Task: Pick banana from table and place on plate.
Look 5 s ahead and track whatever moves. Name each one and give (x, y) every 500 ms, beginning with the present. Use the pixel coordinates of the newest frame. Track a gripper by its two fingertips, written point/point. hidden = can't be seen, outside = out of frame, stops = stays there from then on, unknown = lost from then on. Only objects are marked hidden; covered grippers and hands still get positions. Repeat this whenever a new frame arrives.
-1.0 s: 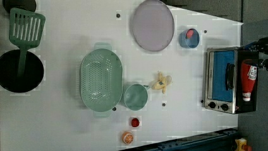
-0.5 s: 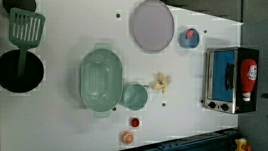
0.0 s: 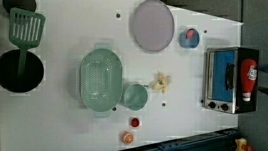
peeled yellow toy banana: (162, 83) (162, 83) (162, 83) (161, 86) (162, 88) (173, 87) (185, 85) (210, 73) (205, 54) (180, 37) (167, 31)
black two-finger gripper: (255, 68)/(257, 88) (187, 73)/(197, 89) (172, 74)/(182, 87) (162, 79)/(172, 90) (155, 84)/(165, 92) (167, 83)/(176, 91) (180, 81)/(188, 89) (206, 69)/(215, 78) (202, 49)/(211, 58) (176, 33)/(185, 41) (163, 28)/(169, 35)

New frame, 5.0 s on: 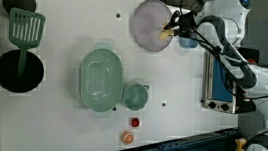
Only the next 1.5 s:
peeled yellow toy banana: (167, 32) (165, 27) (158, 26) (152, 25)
black two-finger gripper: (163, 28)/(170, 35) (164, 21)/(170, 33) (179, 20)/(187, 36) (195, 19)/(205, 39)

